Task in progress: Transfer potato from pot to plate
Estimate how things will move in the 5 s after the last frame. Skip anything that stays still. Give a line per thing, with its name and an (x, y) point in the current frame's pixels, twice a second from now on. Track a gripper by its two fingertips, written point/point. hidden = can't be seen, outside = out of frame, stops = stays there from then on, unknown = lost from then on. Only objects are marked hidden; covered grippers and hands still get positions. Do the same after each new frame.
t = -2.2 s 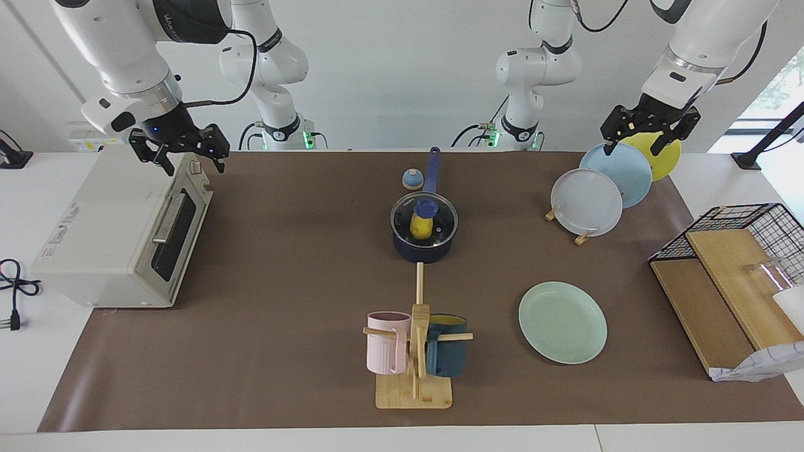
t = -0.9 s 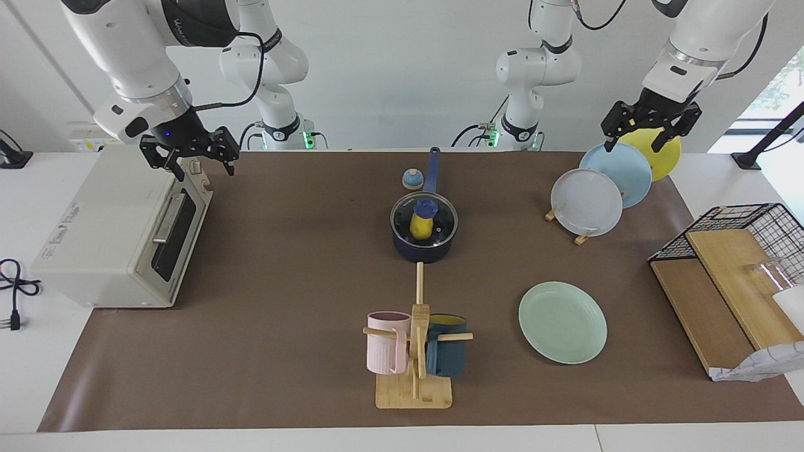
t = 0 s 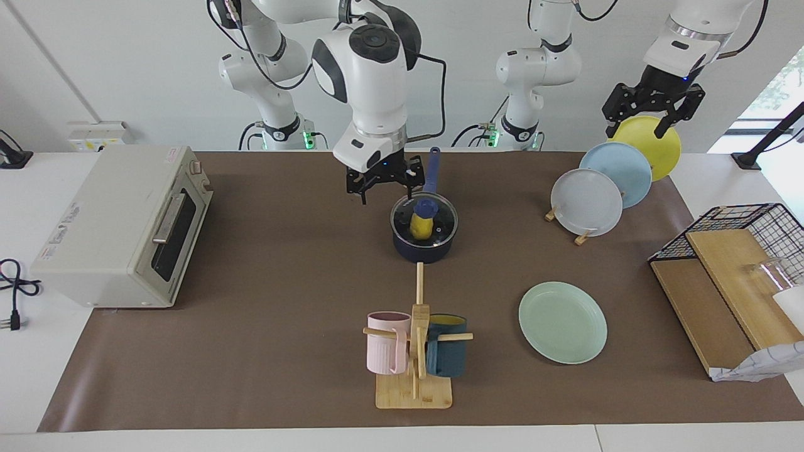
glass lid with blue knob: (423, 218) (423, 218) (423, 218) (423, 218) (423, 218) (423, 218) (411, 219) (342, 242) (278, 267) (268, 268) (271, 265)
robot's left gripper: (613, 135)/(658, 135) (614, 141)/(659, 141) (618, 174)/(664, 175) (614, 215)/(657, 215) (600, 210)/(639, 211) (597, 209)/(637, 211) (596, 210)/(636, 212) (580, 210)/(620, 212) (481, 191)/(520, 193) (410, 202)/(444, 203) (407, 224)/(440, 224)
robot's right gripper: (365, 201)/(406, 197) (403, 203)/(442, 199) (412, 214)/(448, 209) (408, 213)/(443, 208) (409, 215)/(442, 210) (413, 215)/(437, 212) (409, 210)/(433, 207) (331, 240)/(357, 234) (257, 267)/(283, 258) (255, 263)/(279, 254) (248, 258)/(284, 246)

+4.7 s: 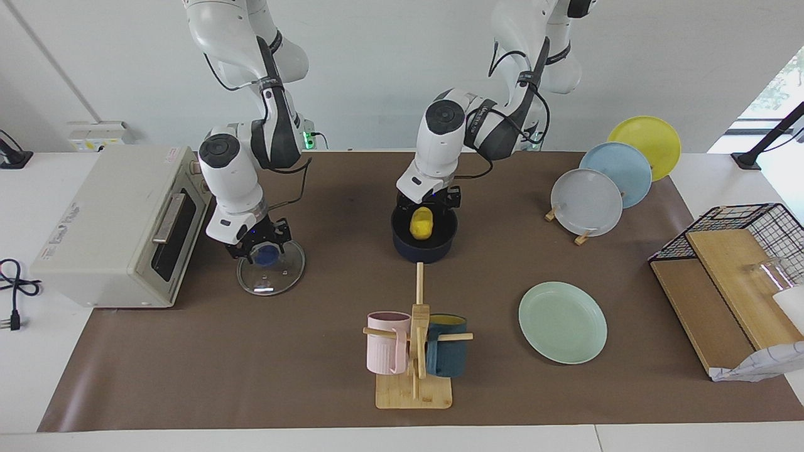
yellow potato: (422, 223) (422, 223) (422, 223) (422, 224) (425, 223) (467, 220) (543, 259) (562, 301) (568, 318) stops
robot's left gripper: (408, 214)/(442, 214) (407, 226)/(439, 226) (406, 227)/(438, 227) (408, 229)/(437, 228) (412, 229)/(432, 229) (451, 211)/(473, 210) (555, 269)/(578, 269) (566, 319)/(587, 319) (561, 322)/(582, 322) (561, 321)/(593, 322) (588, 293)/(629, 293)
robot's right gripper: (253, 261)/(280, 252) (237, 241)/(277, 230) (190, 197)/(235, 192) (182, 196)/(227, 193) (176, 194)/(221, 191) (184, 194)/(229, 190) (183, 194)/(228, 190) (178, 193)/(223, 190) (177, 193)/(222, 190) (178, 190)/(223, 186) (176, 186)/(221, 183)

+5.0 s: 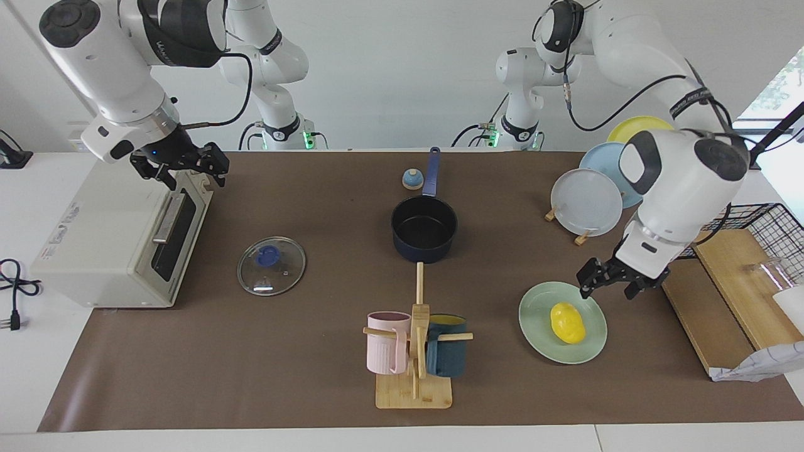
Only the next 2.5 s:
robot's left gripper: (586, 296)/(627, 297) (611, 194)/(655, 194) (590, 168)/(630, 167) (590, 161)/(632, 160) stops

